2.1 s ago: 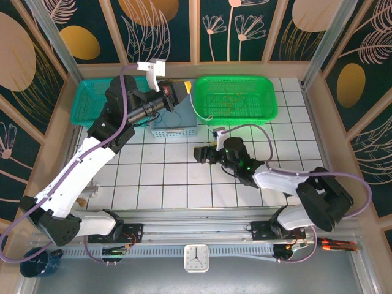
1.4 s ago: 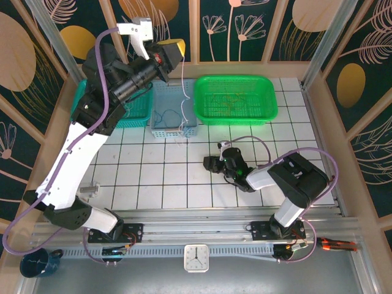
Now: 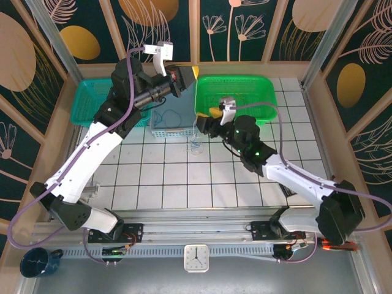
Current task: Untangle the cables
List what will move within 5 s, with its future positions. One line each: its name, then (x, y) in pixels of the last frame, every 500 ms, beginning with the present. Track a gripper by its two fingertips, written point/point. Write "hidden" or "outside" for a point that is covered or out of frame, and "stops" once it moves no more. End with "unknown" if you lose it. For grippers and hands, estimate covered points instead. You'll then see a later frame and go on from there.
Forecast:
white cable: (195, 113) (200, 109) (201, 105) (200, 100) (194, 94) (183, 86) (156, 59) (138, 79) (123, 92) (122, 102) (121, 105)
blue cable: (195, 143) (202, 140) (206, 144) (206, 154) (206, 160) (205, 161) (205, 161) (205, 159) (205, 158) (208, 159) (209, 159)
white cable: (195, 149) (200, 149) (204, 154) (205, 162) (207, 168) (208, 170) (208, 170) (209, 172) stops
robot's left gripper: (197, 67)/(197, 67) (196, 66)/(196, 66) (192, 54)/(192, 54) (188, 35)/(188, 35) (167, 3)/(167, 3) outside outside (113, 2)/(113, 2) (106, 36)/(106, 36) (101, 71)/(101, 71) (90, 87)/(104, 82)
robot's right gripper: (198, 114)/(210, 110) (195, 110)/(199, 109) (202, 133)/(204, 133) (206, 145)/(206, 145) (209, 155)/(211, 155) (210, 156)/(212, 156) (211, 156)/(213, 156) (205, 149)/(212, 149) (202, 147)/(214, 147) (203, 143)/(216, 143) (204, 142)/(217, 142)

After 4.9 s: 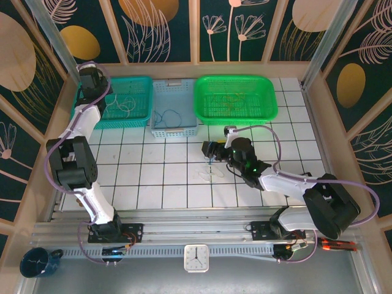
blue cable: (209, 159) (209, 159) (209, 158) (209, 156) (210, 154) (210, 152) (211, 152) (210, 149) (209, 143) (207, 138) (208, 139)
white cable: (210, 173) (210, 173) (210, 173) (210, 173) (210, 173) (210, 173) (210, 173) (210, 173) (208, 162) (206, 153) (208, 153)
robot's left gripper: (94, 83)/(100, 81) (89, 88)/(110, 81) (104, 81)/(123, 74) (148, 110)/(165, 108) (176, 135)/(191, 138) (187, 140)/(202, 146) (190, 142)/(205, 146) (192, 143)/(208, 147) (187, 148)/(203, 151) (185, 152)/(201, 155) (187, 152)/(201, 158)
robot's right gripper: (204, 143)/(217, 142) (204, 142)/(217, 142) (210, 138)/(211, 138) (212, 133)/(213, 133) (211, 130)/(211, 130) (211, 130)/(211, 130) (211, 129)/(212, 129) (212, 128)/(212, 128) (213, 117)/(213, 117) (212, 108)/(212, 108) (211, 108)/(211, 108)

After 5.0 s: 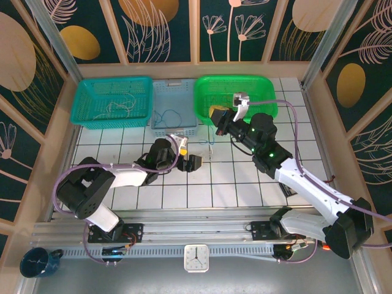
blue cable: (208, 139) (207, 138) (206, 139) (218, 129) (225, 119) (216, 113) (195, 114) (184, 112) (186, 106) (183, 112) (180, 114)
white cable: (208, 153) (206, 154) (206, 156) (205, 163) (202, 168) (197, 170) stops
robot's left gripper: (187, 152)/(202, 158) (201, 150)/(213, 159) (203, 145)/(213, 152) (210, 148)/(210, 148) (200, 159)/(200, 159) (198, 155)/(198, 156) (195, 157)/(195, 157) stops
robot's right gripper: (211, 108)/(211, 108) (211, 109)/(211, 109) (207, 110)/(208, 110) (209, 106)/(209, 106) (229, 81)/(229, 81) (211, 78)/(211, 78) (190, 82)/(190, 82) (182, 88)/(182, 88) (174, 88)/(183, 89) (177, 87)/(187, 87) (171, 108)/(182, 107)

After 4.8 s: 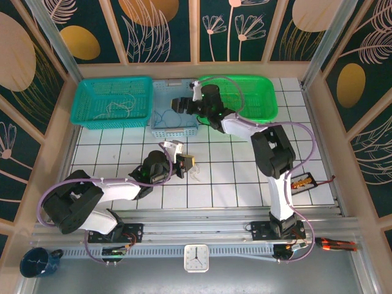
blue cable: (182, 115) (179, 113) (178, 108) (181, 103) (181, 103) (178, 106) (176, 108) (176, 109) (175, 110) (175, 114) (175, 114)
robot's left gripper: (194, 158)/(194, 158) (192, 157)/(195, 158) (184, 150)/(199, 157) (175, 141)/(193, 147) (164, 117)/(181, 121) (171, 108)/(185, 112) (172, 105)/(186, 109) (174, 99)/(185, 103) (178, 100)/(179, 100) (178, 102)/(178, 102) (172, 99)/(172, 99)
robot's right gripper: (172, 102)/(183, 102) (169, 98)/(180, 97) (174, 84)/(185, 83) (174, 82)/(185, 81) (174, 86)/(184, 85) (171, 90)/(181, 89) (168, 94)/(178, 92) (170, 95)/(180, 95) (170, 95)/(179, 96) (178, 85)/(185, 86) (198, 97)/(206, 99)

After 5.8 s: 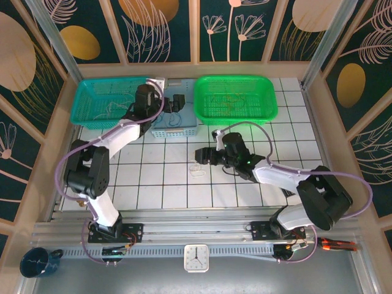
white cable: (196, 166) (199, 160) (203, 154) (201, 149) (199, 148) (199, 148) (199, 149) (198, 149) (197, 150) stops
robot's left gripper: (162, 94)/(181, 96) (161, 116)/(178, 116) (162, 125)/(178, 124) (179, 127)/(190, 125) (191, 130)/(199, 128) (196, 131)/(202, 129) (197, 130)/(202, 128) (195, 129)/(201, 127) (195, 128)/(201, 127) (195, 130)/(200, 129) (197, 131)/(197, 131)
robot's right gripper: (196, 154)/(207, 152) (194, 166)/(204, 165) (203, 155)/(203, 155) (205, 146)/(205, 146) (202, 147)/(202, 147) (202, 145)/(202, 145) (201, 147)/(201, 147) (201, 147)/(201, 147) (201, 147)/(201, 147) (197, 148)/(197, 148) (197, 147)/(197, 146)

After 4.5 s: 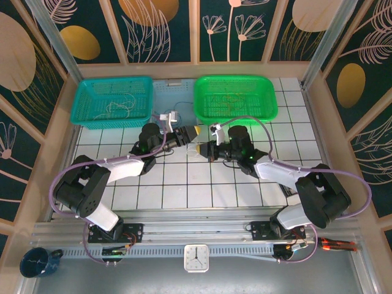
white cable: (194, 149) (194, 149) (195, 134) (197, 124) (192, 118) (186, 114) (184, 112) (184, 110) (182, 103) (178, 91) (168, 85)
robot's left gripper: (195, 130)/(200, 129) (197, 131)/(197, 131) (200, 110)/(200, 110) (201, 99)/(201, 99) (190, 90)/(190, 90) (178, 86)/(178, 86) (176, 84)/(176, 84) (176, 85)/(176, 85) (176, 82)/(176, 82) (134, 30)/(134, 30) (102, 22)/(102, 22)
robot's right gripper: (197, 148)/(197, 148) (197, 147)/(197, 147) (203, 143)/(211, 140) (206, 142)/(214, 141) (201, 137)/(206, 135) (192, 133)/(195, 132) (187, 127)/(188, 127) (183, 122)/(183, 122) (189, 129)/(189, 129) (213, 141)/(213, 141) (223, 138)/(223, 138)

